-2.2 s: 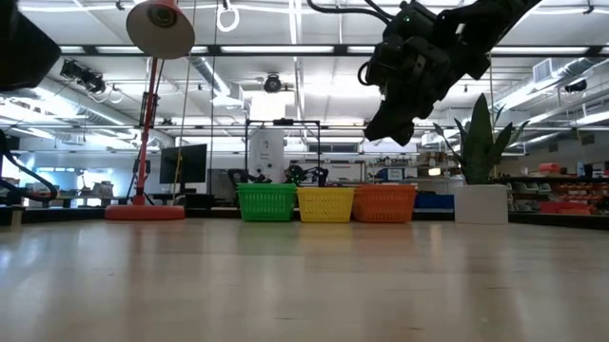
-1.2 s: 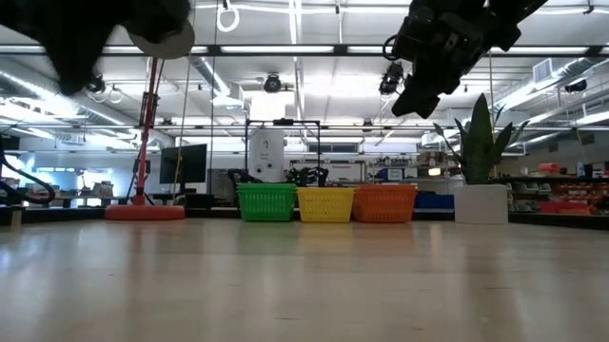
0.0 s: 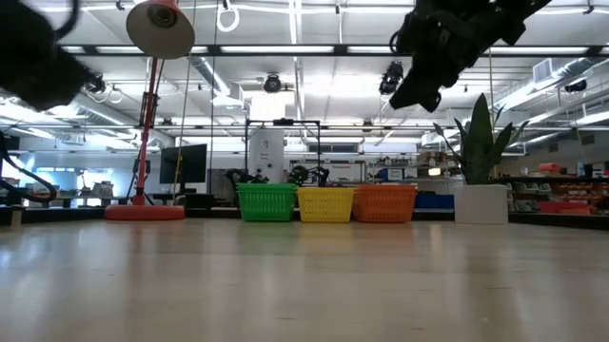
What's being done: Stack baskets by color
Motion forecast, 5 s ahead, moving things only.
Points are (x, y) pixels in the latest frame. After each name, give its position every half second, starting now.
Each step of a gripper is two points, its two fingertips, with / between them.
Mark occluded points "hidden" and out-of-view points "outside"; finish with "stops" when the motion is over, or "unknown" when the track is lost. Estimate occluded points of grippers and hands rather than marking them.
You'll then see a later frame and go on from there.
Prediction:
yellow plastic basket: hidden (253, 112) (338, 103) (324, 163) (324, 186) (325, 200) stops
robot's left gripper: outside (269, 92)/(269, 91) (347, 96)/(347, 96) (328, 164)/(328, 164) (327, 177)/(328, 178) (324, 146)/(329, 139) (335, 176)/(338, 175) (351, 85)/(354, 82) (345, 23)/(348, 18) (308, 29)/(309, 28) (244, 54)/(244, 53)
robot's right gripper: (389, 105)/(389, 109) (428, 58)/(427, 60) (462, 64)/(462, 65) (446, 76)/(446, 77) (422, 82)/(423, 82) (449, 74)/(449, 75) (468, 56)/(468, 57) outside (499, 26)/(499, 26) (485, 66)/(485, 66) (485, 63)/(483, 66)

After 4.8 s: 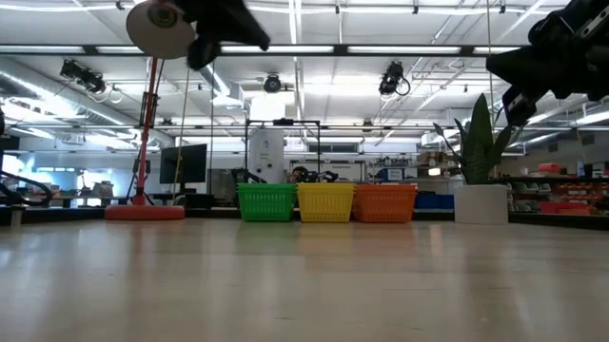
robot's left gripper: (272, 43)/(273, 41) (218, 91)/(219, 89) (205, 63)/(205, 60) (163, 43)/(161, 37) (156, 81)/(153, 77) stops
robot's right gripper: (485, 65)/(483, 67) (485, 61)/(482, 64) (485, 61)/(482, 64) (485, 61)/(482, 64) (485, 61)/(482, 65) (485, 61)/(482, 64) (485, 61)/(482, 64) (490, 27)/(487, 31) (492, 43)/(491, 43) (477, 88)/(477, 88) (478, 87)/(476, 90)

